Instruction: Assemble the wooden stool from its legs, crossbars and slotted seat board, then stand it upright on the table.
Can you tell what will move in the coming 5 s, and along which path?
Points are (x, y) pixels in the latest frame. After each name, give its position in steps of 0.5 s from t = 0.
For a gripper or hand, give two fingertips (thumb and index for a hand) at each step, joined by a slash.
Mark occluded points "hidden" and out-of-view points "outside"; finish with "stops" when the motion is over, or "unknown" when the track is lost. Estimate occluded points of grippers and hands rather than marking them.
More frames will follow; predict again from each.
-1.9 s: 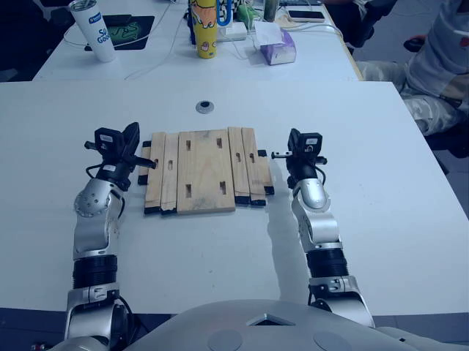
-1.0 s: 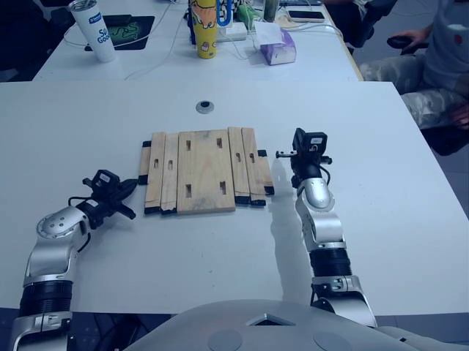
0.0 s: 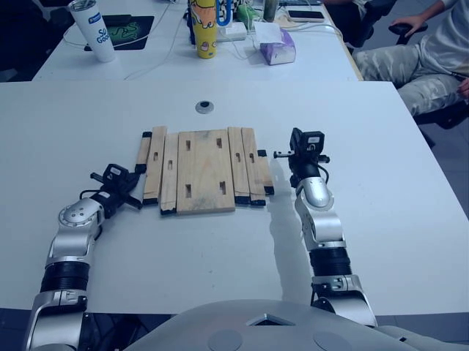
short wooden crossbar with black ends: (144, 152) (144, 152) (144, 152) (144, 152) (144, 152) (137, 146) (166, 115) (214, 98) (234, 120) (239, 125) (253, 134)
left gripper: (137, 172)/(140, 174) (129, 158)/(137, 160) (129, 159)/(141, 162) (131, 163)/(145, 169) (132, 164)/(147, 169) (126, 159)/(139, 161) (150, 133)/(162, 138) (190, 118)/(202, 129) (208, 136)/(218, 147) (204, 137)/(214, 148) (173, 131)/(183, 137)
right gripper: (294, 128)/(297, 128) (293, 126)/(296, 126) (292, 126)/(295, 126) (292, 127)/(295, 127) (291, 127)/(294, 127) (291, 127)/(294, 127) (265, 122)/(271, 123) (241, 110)/(250, 114) (242, 99)/(250, 108) (249, 104)/(255, 112) (260, 115)/(267, 120)
human hand on the left: (405, 36)/(391, 25) (400, 33)/(386, 22) (396, 31)/(382, 26) (395, 31)/(382, 31) stops

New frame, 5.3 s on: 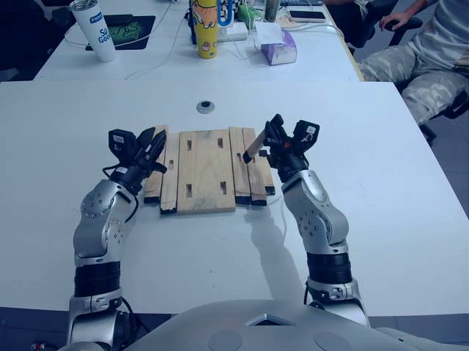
short wooden crossbar with black ends: (262, 140) (269, 133) (259, 129) (256, 127) (256, 135) (257, 138) (255, 138) (254, 142) (261, 140) (263, 137) (262, 136)
slotted wooden leg: (239, 165) (239, 165) (239, 165) (239, 165) (239, 165) (242, 165) (244, 165) (249, 164) (256, 162) (258, 160) (259, 159)
slotted wooden leg: (254, 166) (254, 166) (254, 166) (254, 166) (254, 166) (256, 166) (259, 166) (265, 164) (271, 162) (275, 160) (276, 160)
short wooden crossbar with black ends: (266, 172) (266, 172) (266, 172) (266, 172) (266, 172) hidden hidden (284, 167) hidden (291, 164) (291, 164)
left gripper: (155, 127)/(165, 130) (152, 133)/(157, 134) (152, 134)/(155, 135) (152, 134)/(155, 135) (152, 135)/(155, 135) (152, 136)/(155, 136) (152, 136)/(155, 137) (152, 136)/(155, 137) (151, 135)/(155, 136) (150, 134)/(154, 135) (146, 132)/(150, 133)
right gripper: (267, 121)/(275, 124) (276, 115)/(285, 119) (266, 112)/(275, 115) (265, 110)/(274, 114) (264, 118)/(273, 121) (264, 120)/(274, 123) (260, 119)/(270, 121) (252, 127)/(262, 126) (260, 127)/(271, 127) (261, 130)/(273, 129) (263, 118)/(274, 115)

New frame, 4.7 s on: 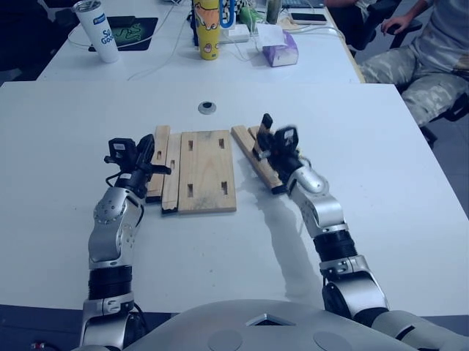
short wooden crossbar with black ends: (262, 136) (262, 135) (258, 136) (258, 136) (259, 136) (258, 136) (263, 135) (257, 137) (258, 134) (266, 119) (273, 90)
slotted wooden leg: (158, 164) (157, 164) (157, 164) (157, 164) (157, 164) (157, 164) (157, 164) (157, 164) (151, 165) stops
slotted wooden leg: (258, 159) (259, 159) (259, 160) (259, 160) (259, 160) (259, 160) (258, 159) (256, 160) (254, 157) (253, 140) (243, 114)
right gripper: (259, 133)/(270, 131) (265, 108)/(276, 105) (284, 12)/(288, 12) (256, 102)/(260, 102) (304, 76)/(310, 76) (273, 170)/(282, 162) (267, 188)/(280, 177) (261, 182)/(278, 170) (255, 172)/(272, 161) (256, 161)/(274, 150) (252, 140)/(270, 128)

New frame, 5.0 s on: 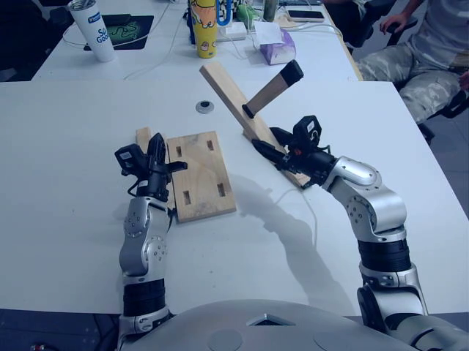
short wooden crossbar with black ends: (273, 90) (272, 79) (263, 81) (254, 101) (245, 119) (241, 122) (210, 117) (169, 99) (159, 95) (161, 96) (172, 103)
slotted wooden seat board: (200, 176) (200, 176) (200, 176) (200, 176) (200, 176) (200, 176) (200, 176) (200, 176) (200, 176) (204, 171) (226, 152)
slotted wooden leg: (243, 114) (236, 102) (224, 101) (220, 118) (215, 134) (215, 139) (192, 140) (159, 129) (150, 125) (151, 126) (156, 129)
left gripper: (156, 135)/(160, 133) (168, 139)/(176, 133) (185, 129)/(194, 117) (190, 122)/(198, 106) (187, 118)/(196, 98) (185, 117)/(190, 104) (158, 122)/(162, 111) (122, 117)/(121, 105) (113, 116)/(110, 104) (114, 116)/(111, 104) (120, 117)/(120, 105)
right gripper: (252, 140)/(270, 128) (246, 133)/(265, 120) (241, 135)/(258, 117) (240, 148)/(255, 129) (235, 161)/(248, 141) (234, 164)/(247, 145) (234, 177)/(243, 152) (225, 202)/(226, 177) (223, 213)/(222, 190) (220, 208)/(223, 188) (229, 186)/(239, 171)
human hand on the left: (392, 30)/(382, 31) (396, 31)/(384, 33) (395, 34)/(383, 37) (397, 30)/(386, 31) (400, 28)/(389, 29) (400, 30)/(388, 31) (403, 33)/(391, 35) (397, 30)/(387, 28) stops
human hand on the right: (460, 80)/(462, 88) (460, 80)/(462, 88) outside (453, 78)/(455, 86) (446, 77)/(448, 85) (453, 79)/(455, 87) (460, 81)/(462, 89) (451, 79)/(453, 87) (442, 76)/(443, 84) stops

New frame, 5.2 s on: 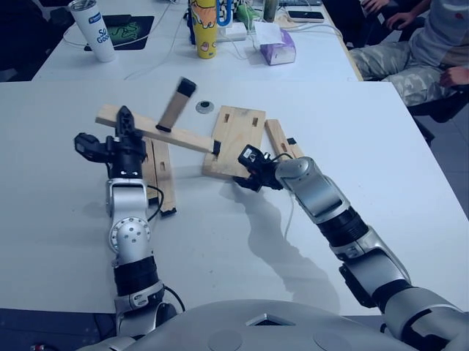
short wooden crossbar with black ends: (176, 105) (202, 115) (215, 123) (222, 129) (227, 130) stops
slotted wooden leg: (158, 131) (171, 124) (180, 120) (185, 121) stops
left gripper: (123, 117)/(124, 105) (142, 102)/(152, 91) (152, 98)/(170, 87) (162, 98)/(181, 90) (164, 89)/(185, 82) (147, 72)/(176, 65) (96, 58)/(129, 48) (97, 129)/(123, 121) (133, 181)/(155, 180) (134, 182)/(155, 183) (126, 170)/(146, 172)
right gripper: (233, 178)/(245, 165) (230, 178)/(243, 165) (228, 180)/(242, 167) (227, 181)/(242, 167) (226, 180)/(241, 167) (223, 178)/(238, 164) (222, 174)/(238, 161) (256, 152)/(276, 140) (292, 134)/(309, 127) (300, 129)/(314, 126) (298, 118)/(313, 115)

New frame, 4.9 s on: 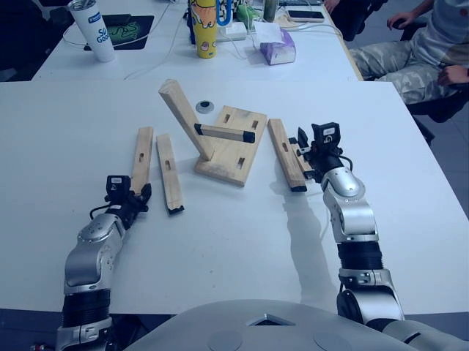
slotted wooden leg: (141, 165) (143, 175) (145, 185) (142, 196) (139, 198) (137, 199) (138, 198) (134, 179) (106, 93) (77, 36) (87, 30)
slotted wooden leg: (169, 174) (173, 174) (176, 174) stops
left gripper: (129, 182)/(149, 184) (115, 124)/(133, 125) (101, 66)/(118, 67) (93, 35)/(108, 37) (105, 109)/(125, 110) (116, 170)/(139, 171) (122, 181)/(144, 182) (122, 174)/(144, 175) (91, 92)/(118, 90) (62, 20)/(83, 9) (81, 18)/(85, 1)
right gripper: (299, 127)/(313, 124) (296, 81)/(313, 79) (294, 34)/(313, 33) (292, 4)/(313, 4) (296, 25)/(314, 24) (299, 42)/(315, 41) (299, 45)/(314, 44) (299, 44)/(315, 43) (286, 33)/(304, 31) (210, 44)/(238, 38) (152, 65)/(184, 66)

